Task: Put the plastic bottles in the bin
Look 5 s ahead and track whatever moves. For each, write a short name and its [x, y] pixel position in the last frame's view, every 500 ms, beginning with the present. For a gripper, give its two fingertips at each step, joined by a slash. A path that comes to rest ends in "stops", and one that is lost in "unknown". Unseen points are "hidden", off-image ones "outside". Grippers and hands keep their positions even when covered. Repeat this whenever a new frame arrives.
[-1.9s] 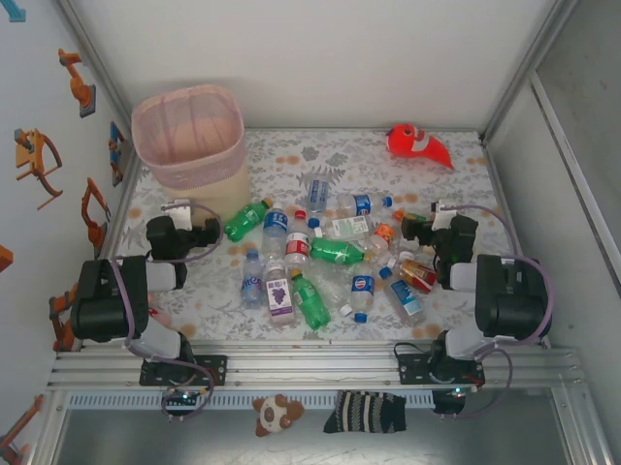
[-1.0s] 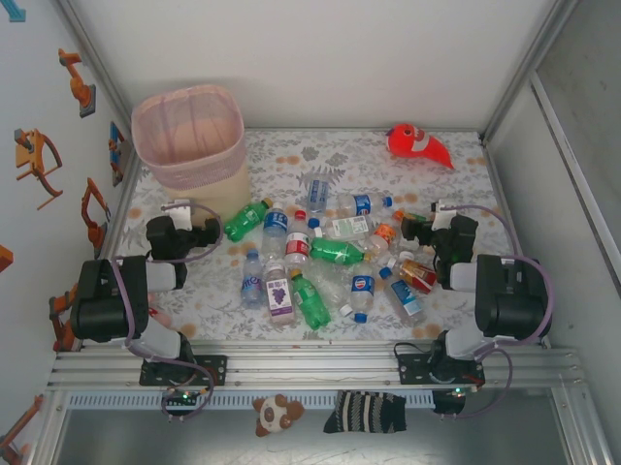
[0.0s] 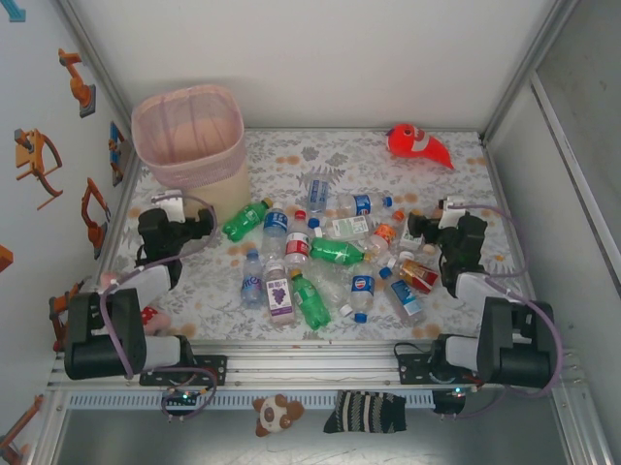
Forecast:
small clear bottle with light blue cap: [251, 279] [251, 279] [251, 279] [251, 279] [251, 279] [251, 279] [250, 252] [238, 166] [211, 112] [180, 119] [163, 139]
robot's left gripper: [176, 206]/[208, 208] [183, 209]/[217, 210] [208, 235]/[239, 232] [231, 274]/[259, 273] [239, 288]/[262, 288] [242, 290]/[258, 290] [238, 261]/[255, 262] [227, 185]/[245, 185] [207, 132]/[224, 131] [179, 137]/[195, 134] [159, 156]/[173, 154]
robot's right gripper: [415, 211]/[447, 210] [421, 215]/[452, 219] [420, 221]/[448, 230] [417, 222]/[443, 234] [416, 224]/[442, 235] [417, 225]/[442, 237] [417, 226]/[443, 237] [420, 220]/[447, 232] stops

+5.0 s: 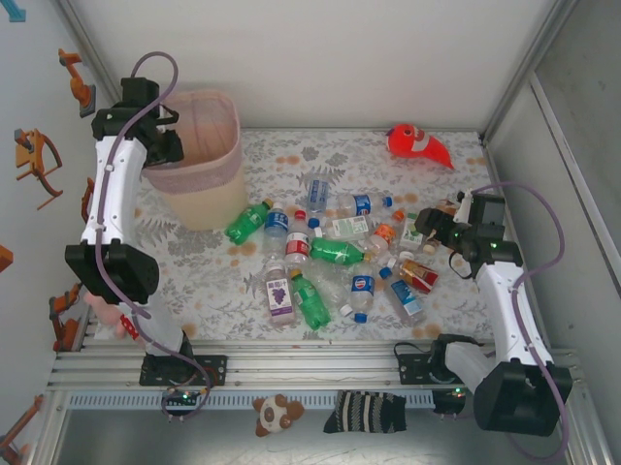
robot's left gripper: [159, 156]/[174, 154] [162, 157]/[176, 156] [177, 177]/[192, 176] [181, 175]/[200, 174] [178, 147]/[198, 146] [198, 137]/[221, 142] [231, 186]/[250, 199] [233, 220]/[249, 235] [235, 221]/[253, 236] [240, 231]/[258, 245] [242, 232]/[258, 245]

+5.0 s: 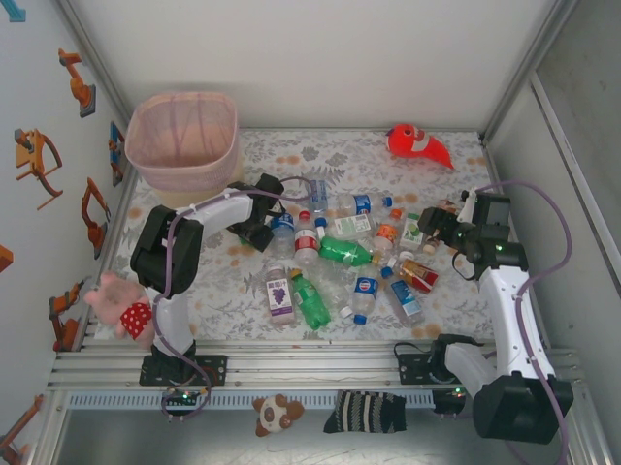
green bottle with yellow cap: [254, 221] [255, 212] [261, 176] [250, 128] [210, 110] [205, 127] [210, 141] hidden hidden hidden hidden
robot's left gripper: [242, 232]/[258, 245] [241, 227]/[257, 238] [251, 193]/[270, 204] [248, 154]/[270, 164] [206, 133]/[230, 137] [197, 144]/[218, 144] [208, 170]/[228, 170] [213, 183]/[234, 183] [210, 177]/[234, 177] [197, 149]/[223, 149] [211, 138]/[238, 142]

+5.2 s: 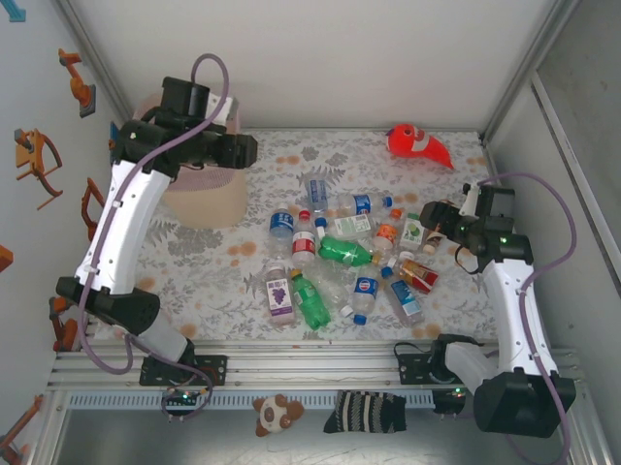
blue-label bottle with white cap: [280, 231] [280, 231] [280, 231] [280, 230] [281, 229] [281, 228] [282, 227] [282, 219] [279, 184] [265, 144] [219, 120]
robot's left gripper: [226, 146]/[252, 151] [257, 185]/[283, 191] [265, 215]/[289, 218] [267, 228]/[290, 230] [263, 246]/[286, 247] [263, 247]/[285, 248] [270, 244]/[291, 246] [271, 242]/[289, 243] [272, 211]/[290, 212] [262, 162]/[280, 164] [205, 127]/[224, 126]

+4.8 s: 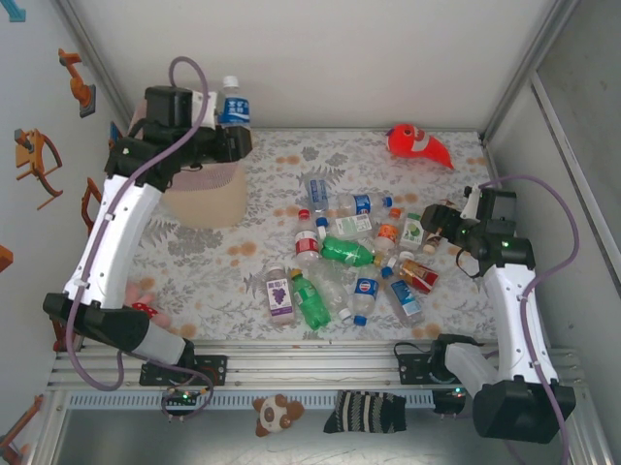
blue-label bottle with white cap: [235, 119] [195, 121] [203, 142] hidden hidden hidden hidden hidden hidden hidden hidden
brown coffee bottle: [438, 227] [438, 227] [438, 227] [438, 227] [438, 227] [438, 227] [438, 227] [437, 226] [434, 225] [434, 224] [444, 215]
robot's left gripper: [230, 140]/[249, 140] [187, 138]/[206, 137] [196, 164]/[213, 162] [202, 181]/[222, 179] [201, 178]/[223, 175] [191, 146]/[215, 143] [181, 133]/[207, 130] [190, 147]/[213, 142] [191, 143]/[214, 138] [193, 144]/[215, 139] [197, 145]/[220, 140]
robot's right gripper: [427, 216]/[455, 228] [427, 215]/[455, 227] [427, 215]/[455, 227] [427, 215]/[455, 228] [427, 216]/[454, 229] [428, 222]/[452, 232] [433, 224]/[452, 232] [426, 240]/[439, 247] [425, 241]/[435, 247] [425, 244]/[436, 249] [433, 237]/[443, 242]

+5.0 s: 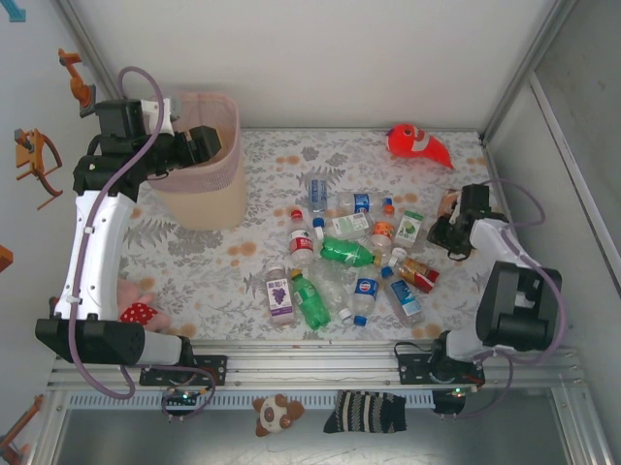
brown coffee bottle: [444, 215] [410, 188] [348, 219] [347, 229] [344, 230] [343, 232] [343, 232] [334, 208] [264, 167] [194, 126] [170, 130]
robot's left gripper: [197, 145]/[219, 140] [236, 149]/[256, 152] [283, 179]/[299, 191] [314, 211]/[326, 227] [321, 229]/[331, 245] [323, 235]/[330, 247] [323, 237]/[329, 248] [309, 213]/[317, 225] [261, 158]/[276, 167] [186, 142]/[205, 143] [159, 153]/[179, 152]
robot's right gripper: [433, 238]/[443, 243] [405, 217]/[416, 216] [374, 238]/[379, 227] [369, 232]/[371, 220] [367, 231]/[367, 218] [366, 232]/[366, 220] [366, 238]/[367, 216] [361, 232]/[374, 200] [364, 207]/[394, 184] [373, 200]/[405, 182] [370, 201]/[402, 183]

